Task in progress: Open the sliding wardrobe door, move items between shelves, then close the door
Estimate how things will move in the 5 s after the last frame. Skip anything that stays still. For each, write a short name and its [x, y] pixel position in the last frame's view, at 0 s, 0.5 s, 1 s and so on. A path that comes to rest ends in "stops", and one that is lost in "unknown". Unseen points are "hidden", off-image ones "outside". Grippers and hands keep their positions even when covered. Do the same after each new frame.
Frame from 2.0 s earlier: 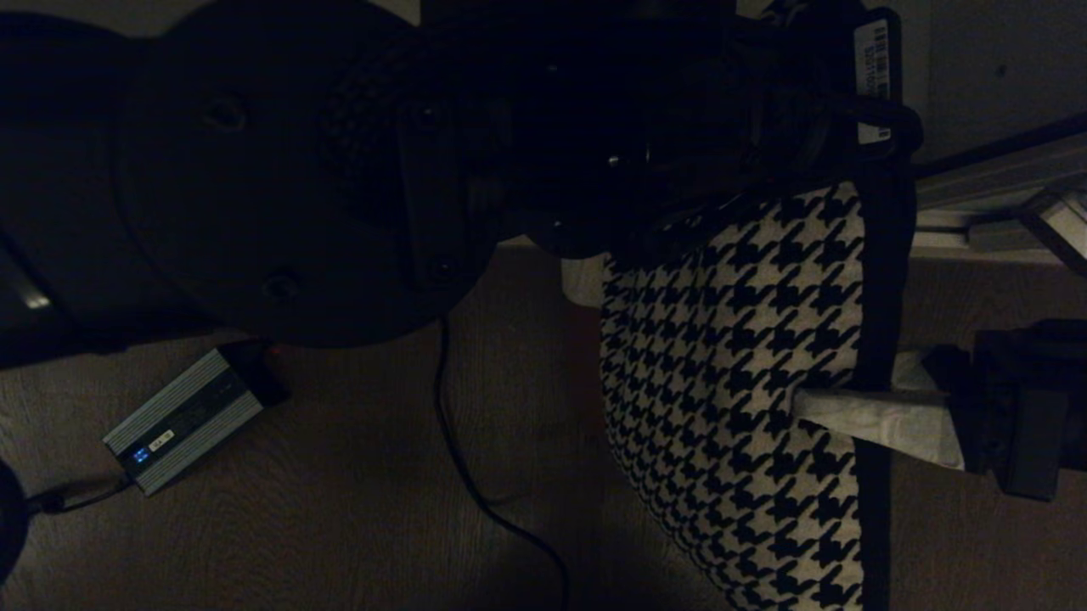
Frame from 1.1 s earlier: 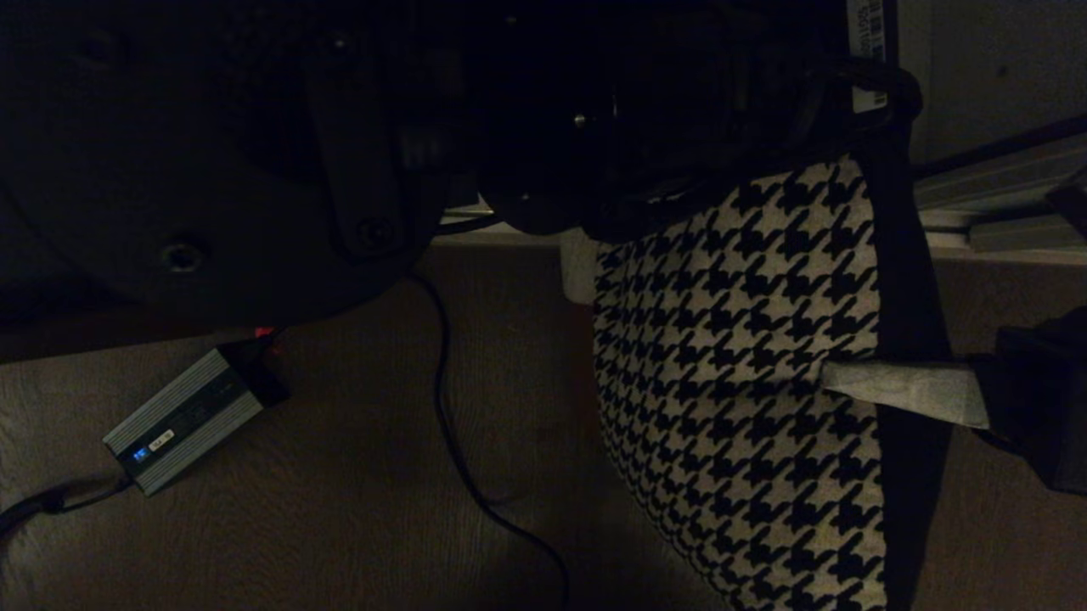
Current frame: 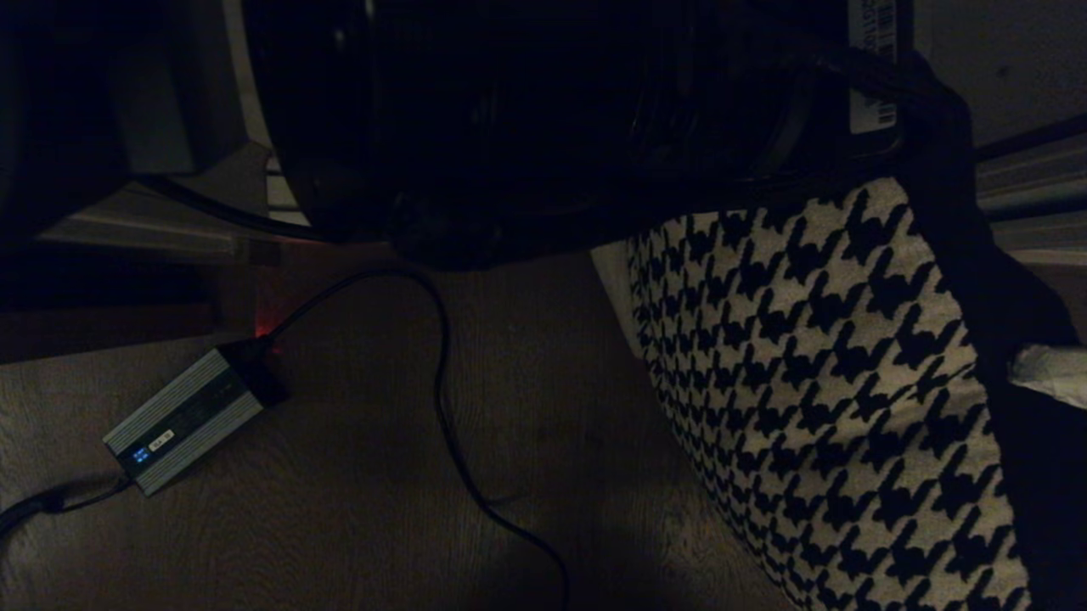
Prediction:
houndstooth patchwork pillow: [824, 365] [827, 368] [830, 363] [827, 381] [811, 387] [798, 390] [790, 385] [769, 369] [744, 348] stops
robot's left gripper: [785, 82] [784, 82] [780, 76] [774, 108] [763, 134] [794, 115] [790, 100] [797, 102] [808, 61] [785, 59] [784, 45]
robot's right gripper: outside outside outside outside outside outside outside outside outside [1039, 459] [1039, 462]

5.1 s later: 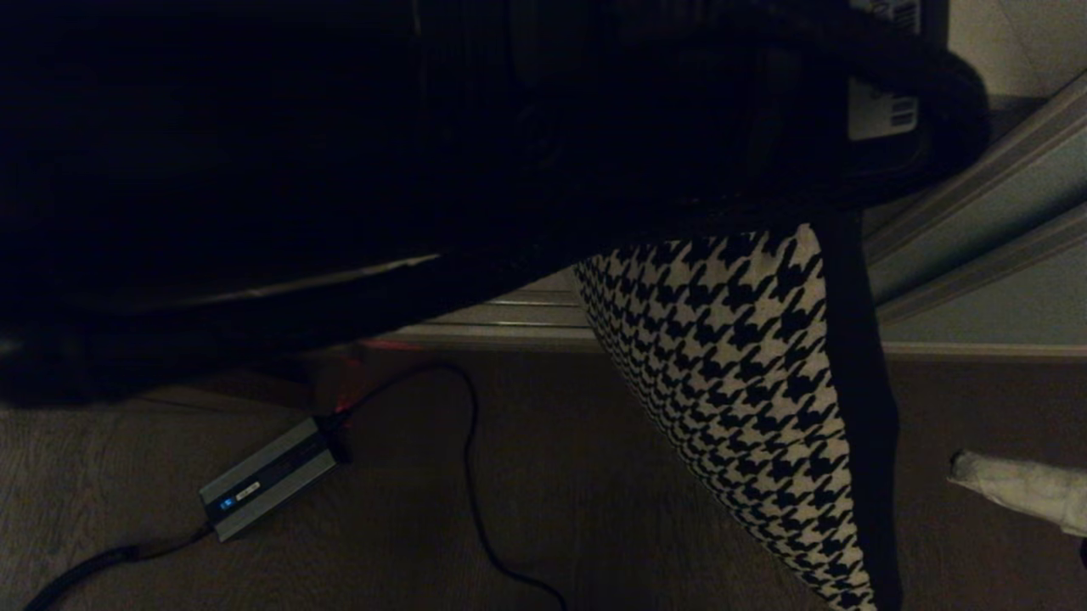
houndstooth patchwork pillow: [739, 345] [732, 340] [701, 331] [656, 305] [679, 289] [653, 229] [616, 161] [570, 118] [597, 144] [603, 147] [611, 161]
robot's left gripper: [783, 42] [764, 51] [674, 26] [637, 17] outside outside outside outside outside outside outside
robot's right gripper: [1037, 465] [1056, 462] [1053, 473] [1055, 477] [1050, 480] [1030, 481] [1002, 485] [993, 492] [987, 496] [987, 500] [982, 509]

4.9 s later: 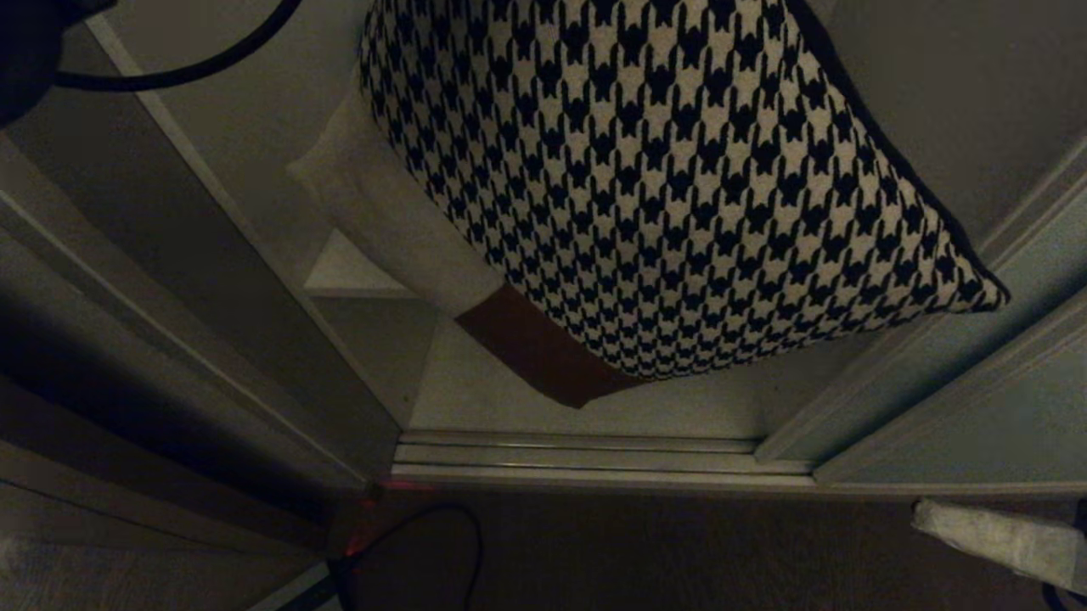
houndstooth patchwork pillow: [603, 153] [613, 170] [599, 169] [582, 174] [567, 194] [562, 202] [539, 211] [507, 226] [496, 233] [501, 278] [499, 275]
robot's right gripper: [983, 508] [977, 514] [980, 517] [1002, 482] [981, 411] [755, 339] [663, 276] [667, 258] [662, 265] [663, 266] [676, 259]

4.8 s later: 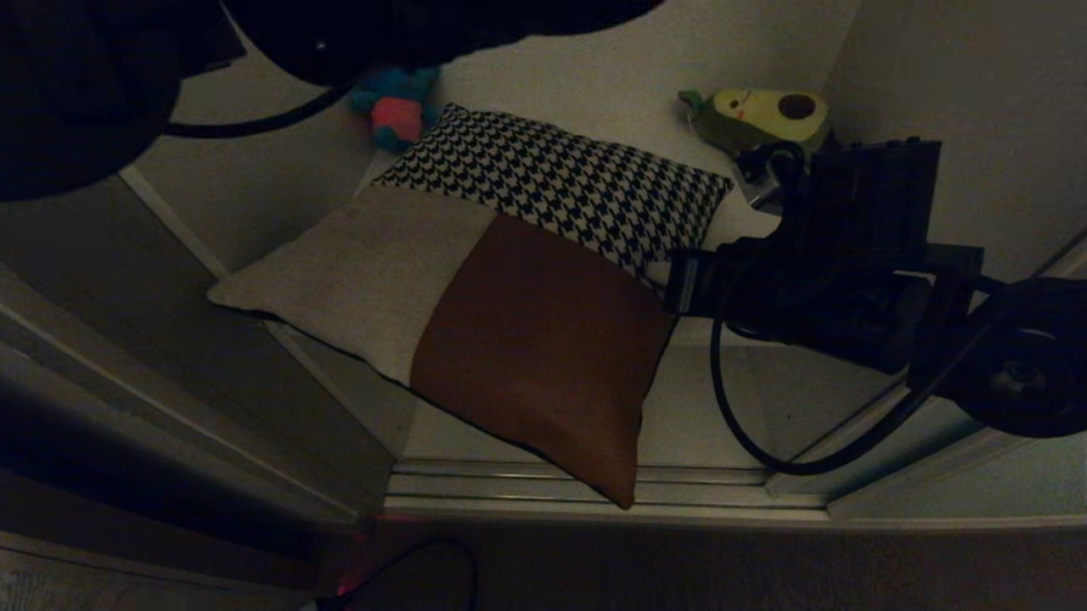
houndstooth patchwork pillow: [499, 275] [499, 275] [499, 275] [499, 274] [494, 258] [502, 232] [519, 208] [526, 203] [532, 199] [532, 199] [558, 190]
robot's left gripper: outside [550, 127] [448, 294] [437, 444] [506, 401] [569, 308] [626, 249] [664, 183] [478, 166] [465, 181] [507, 207]
robot's right gripper: [667, 262] [701, 259] [736, 260] [762, 234] [823, 206] [839, 228] [837, 260] [871, 277] [857, 306] [848, 326] [845, 335]

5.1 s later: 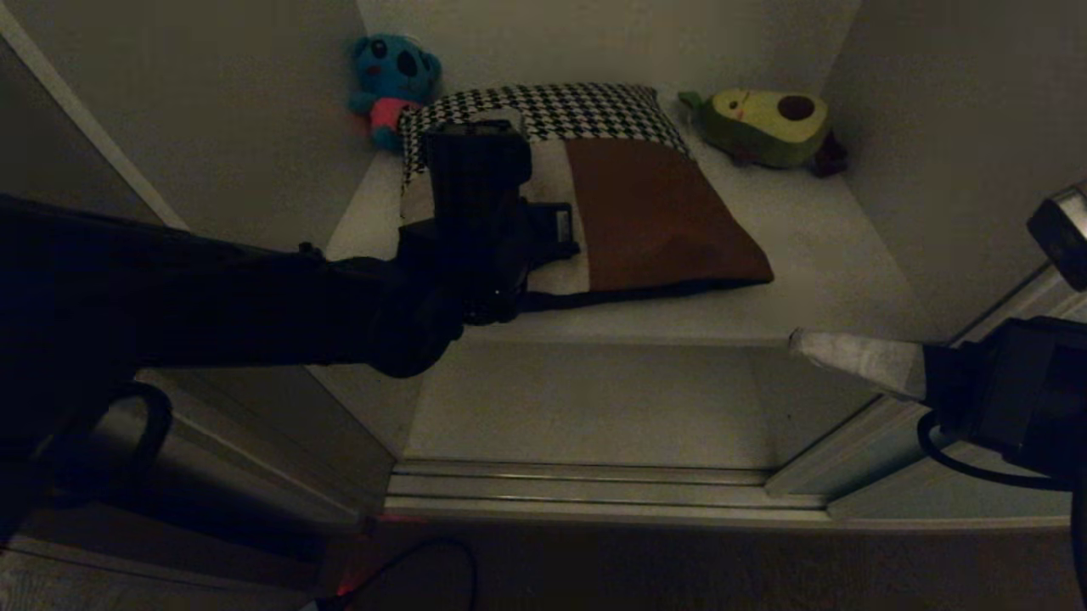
robot's left gripper: [516, 205] [548, 165] [470, 182] [346, 222] [169, 262] outside outside outside outside stops
robot's right gripper: [845, 335] [846, 347] [846, 364] [926, 414] outside outside stops

